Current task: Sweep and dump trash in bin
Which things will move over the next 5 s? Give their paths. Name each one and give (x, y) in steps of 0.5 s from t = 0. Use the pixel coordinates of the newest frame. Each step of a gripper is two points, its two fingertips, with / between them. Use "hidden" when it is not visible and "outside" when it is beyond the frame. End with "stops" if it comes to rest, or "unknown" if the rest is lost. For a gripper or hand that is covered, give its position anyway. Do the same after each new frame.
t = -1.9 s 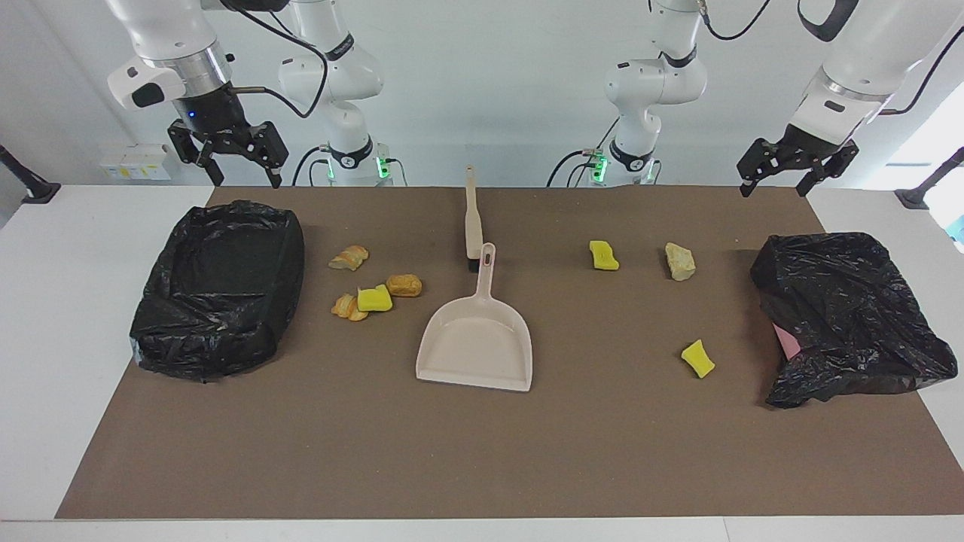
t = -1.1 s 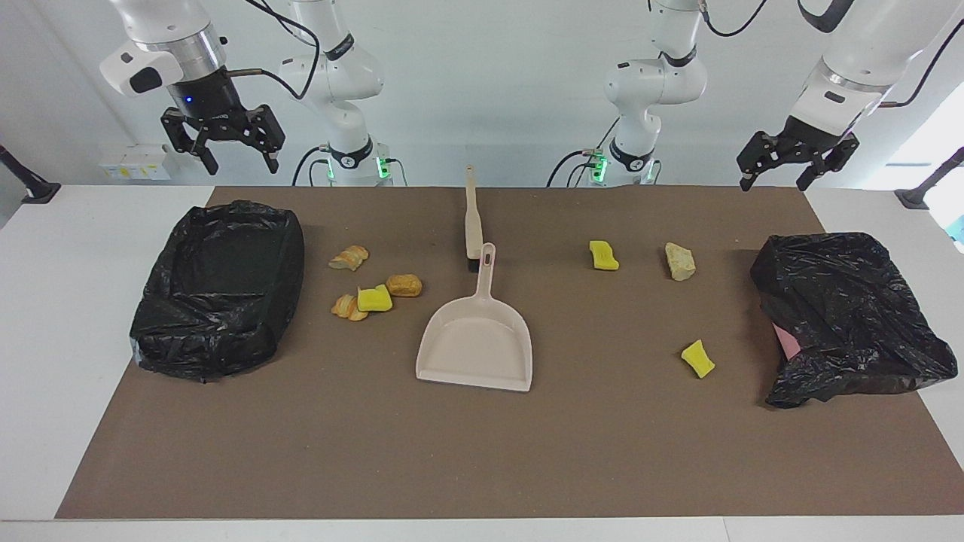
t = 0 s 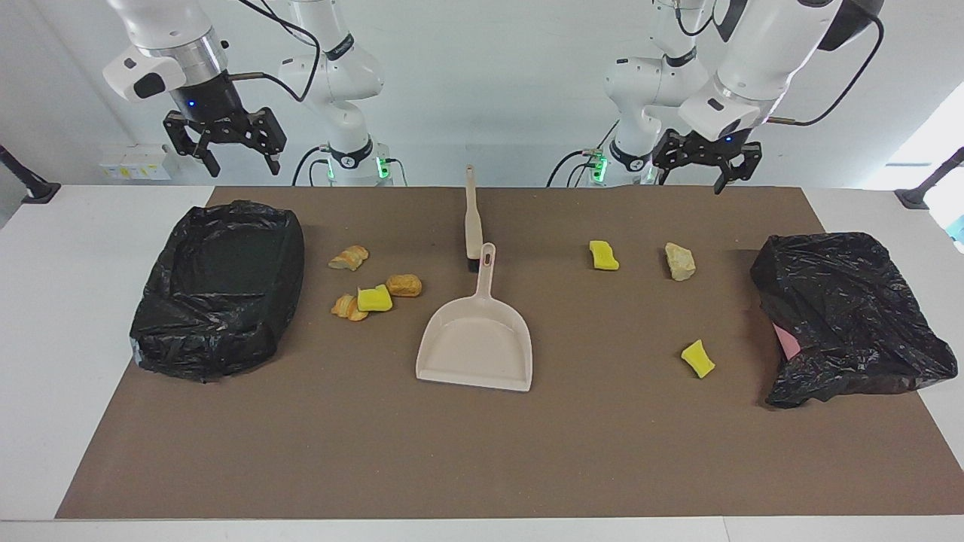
beige hand brush: (473, 223) (473, 223) (473, 223) (473, 223) (473, 223) (473, 223) (473, 223) (479, 224) (495, 225) (511, 227) (567, 239)
robot's left gripper: (664, 182)/(716, 190) (606, 204)/(652, 214) (542, 219)/(582, 228) (489, 208)/(526, 215) (462, 188)/(497, 195) (448, 201)/(480, 207) (449, 192)/(481, 198) (457, 196)/(480, 199) (466, 201)/(476, 202) (499, 201)/(509, 201) (546, 208)/(556, 206)

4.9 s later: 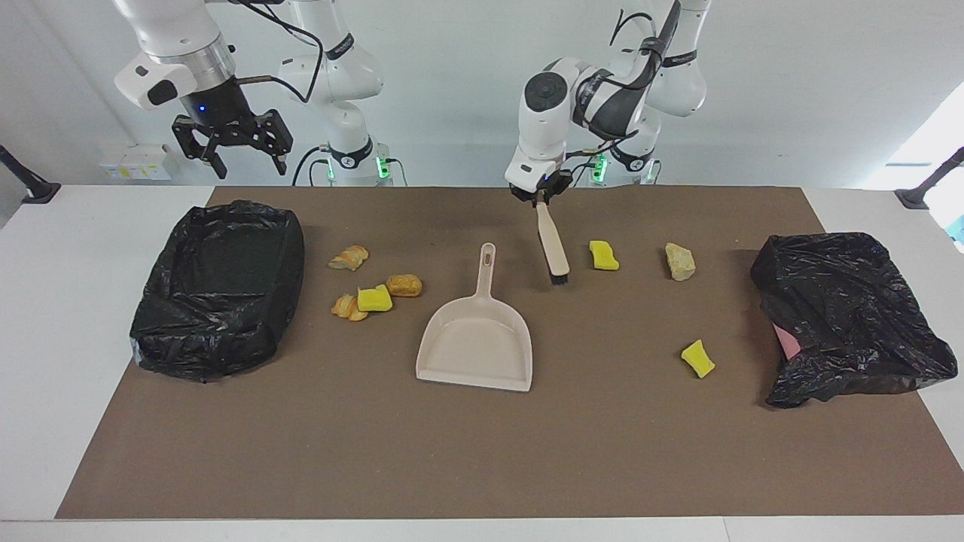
beige hand brush: (550, 236) (619, 248) (687, 254) (694, 242) (690, 235) (651, 243) (598, 256) (604, 276) (678, 304) (723, 327) (690, 323)
beige dustpan: (476, 331) (476, 331) (476, 331) (476, 331) (477, 331) (476, 331) (471, 306) (466, 288) (484, 285) (496, 285) (498, 285)
yellow sponge piece: (604, 256) (604, 256) (604, 256) (604, 256) (604, 256) (603, 255) (568, 260) (568, 271) (576, 271) stops
yellow sponge piece: (697, 358) (697, 358) (697, 358) (697, 358) (697, 358) (697, 358) (697, 358) (697, 358) (697, 358) (697, 358) (667, 341)
pale croissant: (679, 262) (679, 262) (679, 262) (680, 262) (672, 263) (633, 269) (587, 282) (570, 302) stops
robot's left gripper: (533, 205)/(543, 203) (596, 212)/(607, 210) (671, 224)/(682, 222) (697, 216)/(707, 214) (680, 210)/(690, 208) (633, 217)/(643, 216) (582, 233)/(591, 231) (582, 252)/(592, 251) (672, 273)/(683, 273) (720, 294)/(732, 295) (696, 290)/(708, 293)
robot's right gripper: (226, 175)/(281, 172) (321, 197)/(373, 196) (439, 260)/(484, 262) (462, 277)/(503, 278) (474, 278)/(495, 279) (469, 278)/(483, 278) (432, 249)/(446, 244) (405, 266)/(411, 254) (424, 271)/(426, 259) (444, 273)/(447, 261) (447, 271)/(450, 260)

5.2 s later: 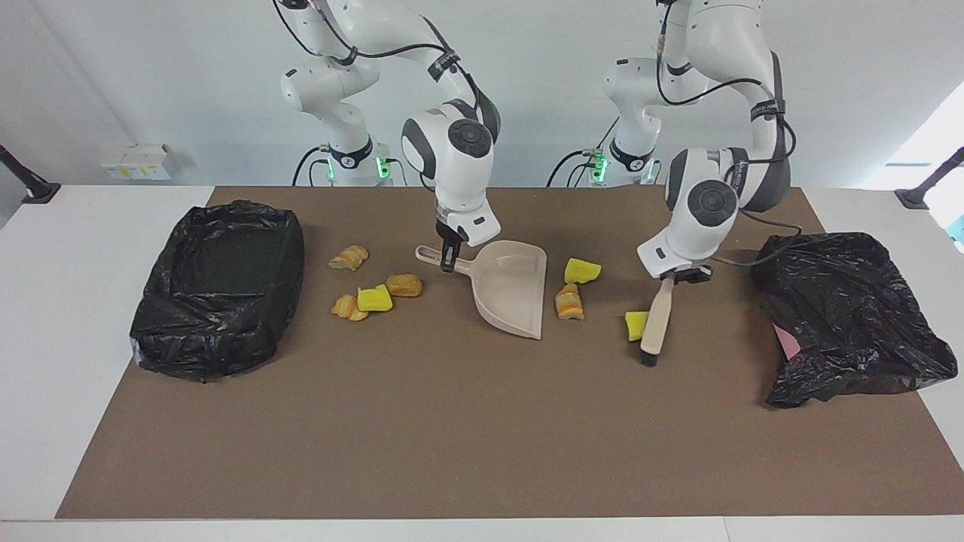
beige hand brush: (658, 313) (605, 283) (570, 270) (541, 260) (580, 264) (581, 258) (548, 236) (526, 226) stops
beige dustpan: (499, 285) (499, 285) (499, 285) (499, 285) (477, 288) (378, 260) (249, 237) (191, 229) (182, 230) (176, 226) (179, 223)
yellow sponge piece: (581, 271) (572, 269) (541, 267) (503, 265) (483, 266) (389, 236) (265, 214) (214, 212) (217, 220) (215, 220) (224, 222)
yellow sponge piece: (639, 325) (588, 296) (550, 287) (515, 282) (508, 293) (406, 268) (277, 243) (234, 242) (253, 251) (248, 252) (243, 254)
pale croissant: (569, 303) (561, 303) (535, 301) (503, 300) (479, 303) (367, 274) (239, 251) (204, 251) (240, 267) (241, 276) (239, 279)
robot's left gripper: (660, 277)/(671, 280) (609, 250)/(620, 253) (552, 234)/(561, 237) (535, 232)/(545, 234) (568, 237)/(578, 237) (567, 230)/(577, 229) (531, 210)/(541, 208) (512, 200)/(521, 199) (507, 203)/(533, 200) (552, 239)/(584, 228) (632, 261)/(669, 258)
robot's right gripper: (447, 271)/(450, 260) (447, 271)/(449, 260) (447, 271)/(449, 260) (447, 271)/(449, 260) (427, 272)/(431, 260) (310, 224)/(320, 213) (152, 197)/(165, 187) (115, 190)/(125, 178) (117, 204)/(122, 190) (104, 191)/(109, 178) (124, 185)/(128, 171)

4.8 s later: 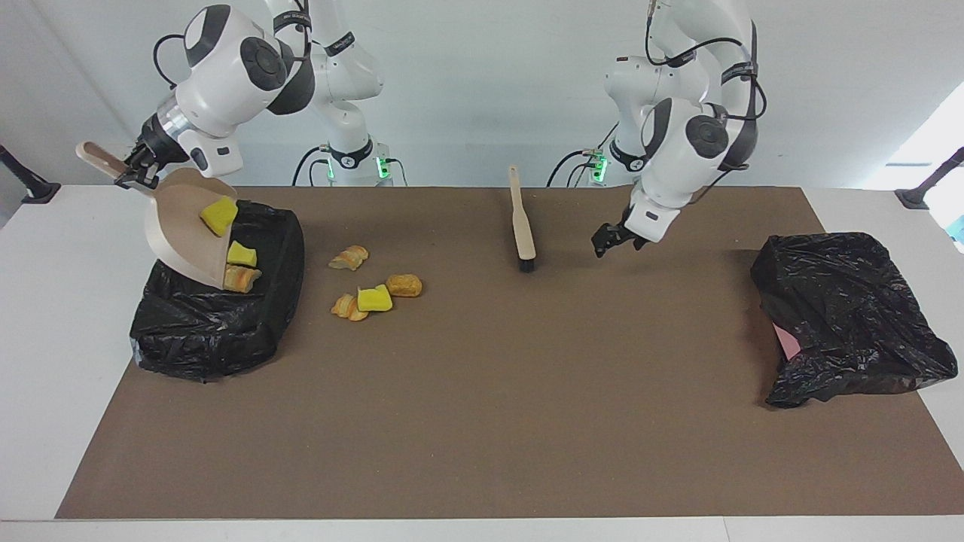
beige dustpan: (179, 220) (178, 227) (180, 200) (249, 200) (360, 240) (449, 296) (520, 354) (541, 367) stops
yellow sponge piece: (218, 215) (233, 231) (234, 246) (214, 254) stops
robot's left gripper: (598, 255)/(633, 248) (679, 268)/(718, 268) (733, 255)/(779, 256) (747, 228)/(799, 229) (741, 199)/(792, 198) (731, 195)/(783, 195) (725, 198)/(778, 199) (731, 205)/(784, 206) (730, 207)/(784, 207) (723, 210)/(776, 211) (657, 248)/(708, 255)
robot's right gripper: (120, 184)/(124, 170) (128, 188)/(132, 175) (119, 144)/(128, 132) (182, 149)/(194, 141) (317, 176)/(331, 170) (425, 232)/(440, 230) (505, 293)/(520, 292) (526, 309)/(542, 309) (518, 288)/(561, 285) (495, 209)/(536, 202) (492, 180)/(528, 172)

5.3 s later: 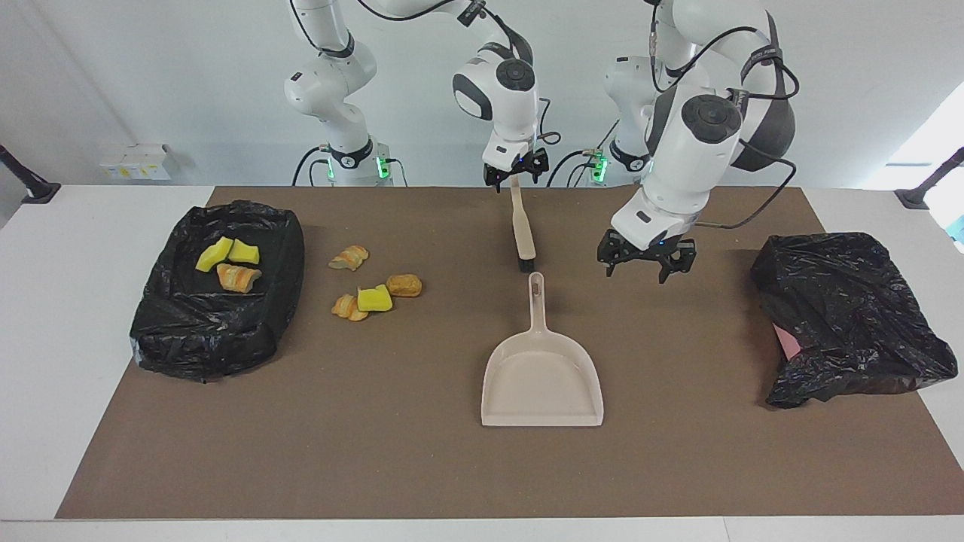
beige hand brush: (521, 223) (521, 223) (522, 223) (477, 229) (417, 253) (357, 277) (339, 288) (370, 279) (377, 263) (334, 238) (342, 239)
beige dustpan: (542, 367) (542, 367) (542, 367) (542, 367) (555, 358) (568, 348) (558, 325) (522, 291) (496, 278) (485, 277) (483, 277)
golden croissant: (349, 307) (349, 307) (349, 307) (349, 307) (349, 307) (349, 307) (359, 305) (383, 298) (409, 289) stops
yellow sponge piece: (374, 298) (374, 298) (374, 298) (374, 298) (374, 298) (374, 298) (381, 298) (401, 297) (428, 300) stops
brown bread roll: (404, 285) (404, 285) (404, 285) (404, 285) (404, 285) (404, 285) (407, 283) (414, 277) (425, 267) stops
robot's left gripper: (614, 272)/(663, 278) (556, 287)/(601, 290) (527, 304)/(569, 305) (530, 312)/(551, 312) (565, 318)/(580, 320) (615, 296)/(629, 304) (599, 272)/(610, 281) (571, 253)/(578, 263) (542, 247)/(547, 256) (533, 252)/(537, 261) (533, 252)/(537, 261)
robot's right gripper: (498, 190)/(532, 181) (504, 196)/(526, 191) (511, 193)/(520, 192) (467, 196)/(477, 196) (394, 227)/(406, 228) (320, 245)/(332, 244) (319, 254)/(330, 253) (367, 242)/(377, 240) (373, 228)/(384, 227) (330, 196)/(342, 197) (335, 202)/(345, 202)

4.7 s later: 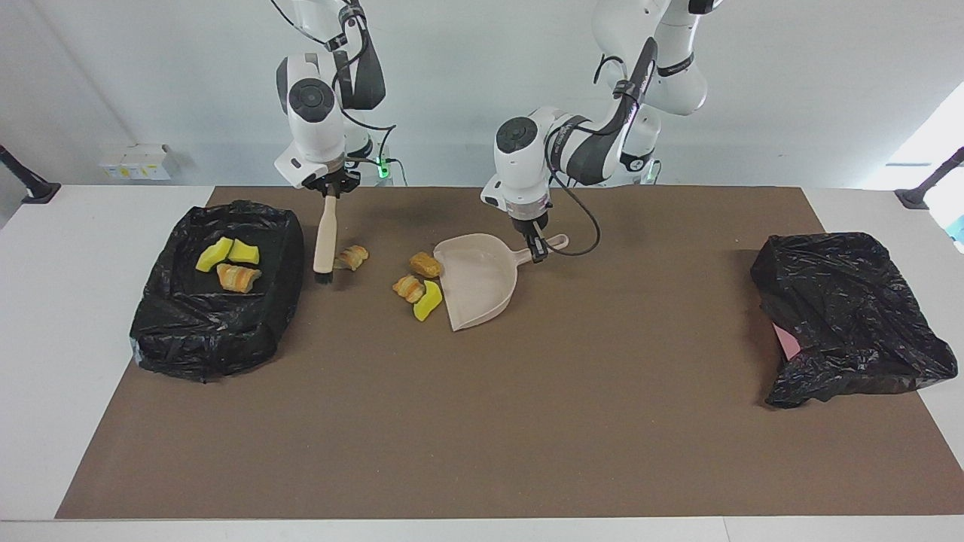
beige hand brush: (325, 230) (350, 243) (402, 249) (418, 248) (397, 265) (410, 287) (424, 266) (432, 265) (432, 259) (417, 238) (432, 214)
beige dustpan: (484, 277) (482, 277) (482, 277) (482, 277) (482, 277) (482, 277) (482, 277) (485, 280) (490, 289) (507, 301) (553, 308)
golden croissant: (351, 257) (355, 260) (416, 268) (450, 273) (450, 273) (451, 272) (454, 263) (456, 263) (461, 270) (477, 281) (523, 284)
golden croissant: (408, 289) (408, 289) (433, 294) (449, 297) (450, 297) (450, 294) (463, 284) (470, 283) (476, 288) (495, 300) (541, 306)
yellow sponge piece: (428, 300) (428, 300) (437, 311) (443, 317) (443, 316) (449, 311) (461, 290) (468, 303) (475, 309) (496, 323) (541, 331)
brown bread roll: (425, 267) (425, 267) (460, 279) (484, 285) (488, 283) (488, 283) (490, 283) (494, 287) (503, 294) (523, 308) (571, 318)
robot's left gripper: (533, 252)/(537, 261) (532, 251)/(536, 261) (530, 250)/(534, 260) (530, 250)/(534, 260) (530, 250)/(534, 260) (531, 251)/(535, 261) (531, 251)/(535, 261) (534, 254)/(538, 264) (535, 260)/(539, 270) (556, 278)/(561, 288) (602, 292)/(607, 304)
robot's right gripper: (327, 195)/(338, 196) (349, 209)/(360, 209) (403, 214)/(414, 213) (429, 209)/(439, 207) (370, 227)/(381, 224) (382, 266)/(392, 263) (398, 228)/(408, 223) (408, 232)/(417, 228) (425, 224)/(435, 220) (407, 204)/(418, 203) (418, 167)/(430, 167)

